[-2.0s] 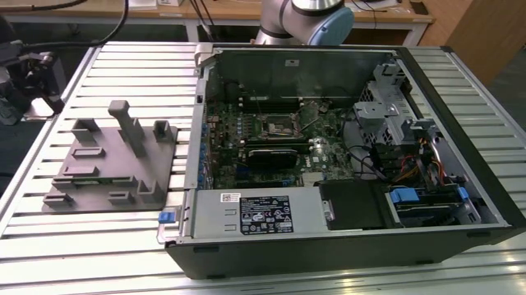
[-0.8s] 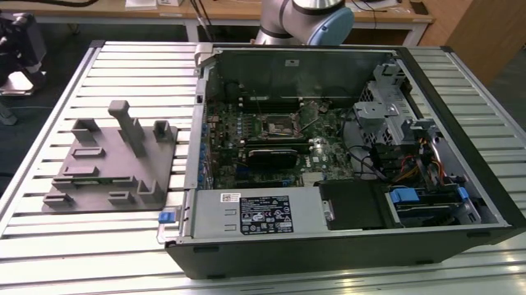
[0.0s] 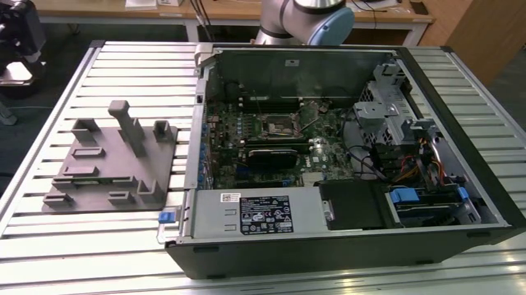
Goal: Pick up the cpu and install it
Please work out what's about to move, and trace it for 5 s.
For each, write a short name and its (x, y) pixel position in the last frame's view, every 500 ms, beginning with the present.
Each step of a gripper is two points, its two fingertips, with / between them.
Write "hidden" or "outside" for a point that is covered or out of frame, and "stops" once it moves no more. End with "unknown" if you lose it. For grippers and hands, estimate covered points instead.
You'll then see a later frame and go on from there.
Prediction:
silver square CPU: (16, 75) (20, 73) (25, 72) (30, 70) (36, 70) (42, 70) (48, 70) (54, 70) (61, 70) (68, 70) (75, 70)
gripper: (45, 80)/(13, 79) (58, 80)/(25, 79) (56, 77)/(24, 76) (59, 76)/(27, 75) (66, 76)/(34, 75) (71, 75)/(39, 75) (76, 75)/(44, 75) (83, 75)/(51, 75) (89, 75)/(57, 75) (95, 75)/(63, 75) (101, 75)/(69, 75)

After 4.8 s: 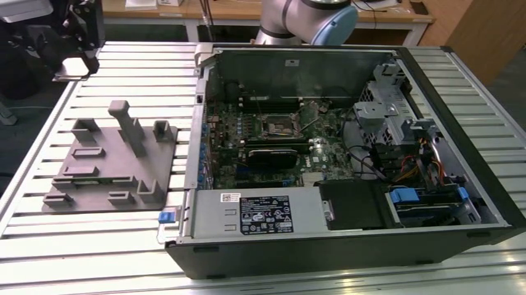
silver square CPU: (72, 70) (79, 70) (85, 70) (91, 69) (96, 69) (101, 69) (106, 69) (111, 69) (116, 69) (120, 68) (125, 68)
gripper: (99, 75)/(67, 75) (105, 75)/(73, 75) (109, 75)/(78, 75) (114, 75)/(83, 75) (119, 75)/(88, 75) (124, 75)/(93, 75) (129, 75)/(98, 75) (134, 75)/(103, 75) (138, 75)/(107, 75) (143, 75)/(112, 75) (148, 75)/(117, 75)

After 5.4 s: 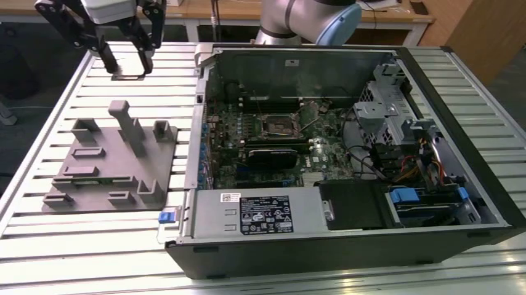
silver square CPU: (129, 68) (134, 68) (141, 68) (149, 68) (157, 68) (166, 68) (175, 68) (184, 67) (192, 67) (198, 67) (205, 66)
gripper: (152, 75)/(121, 75) (158, 75)/(127, 75) (163, 75)/(132, 75) (170, 75)/(139, 75) (179, 75)/(149, 75) (188, 75)/(158, 74) (196, 74)/(166, 74) (205, 74)/(175, 73) (212, 74)/(183, 73) (217, 74)/(188, 73) (223, 74)/(195, 74)

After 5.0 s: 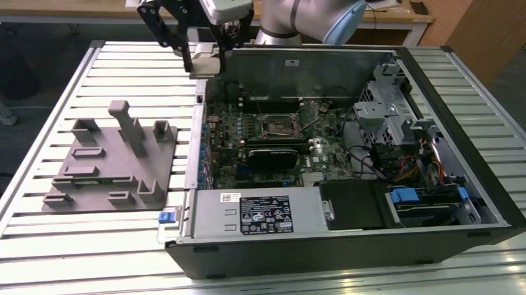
silver square CPU: (205, 66) (212, 66) (220, 66) (230, 65) (239, 64) (248, 63) (259, 63) (270, 62) (278, 62) (286, 61) (295, 61)
gripper: (223, 74)/(195, 74) (229, 74)/(201, 74) (237, 73)/(209, 73) (247, 72)/(220, 72) (255, 71)/(228, 70) (265, 70)/(237, 70) (275, 69)/(248, 69) (284, 69)/(258, 69) (295, 69)/(269, 68) (303, 68)/(278, 67) (310, 67)/(285, 67)

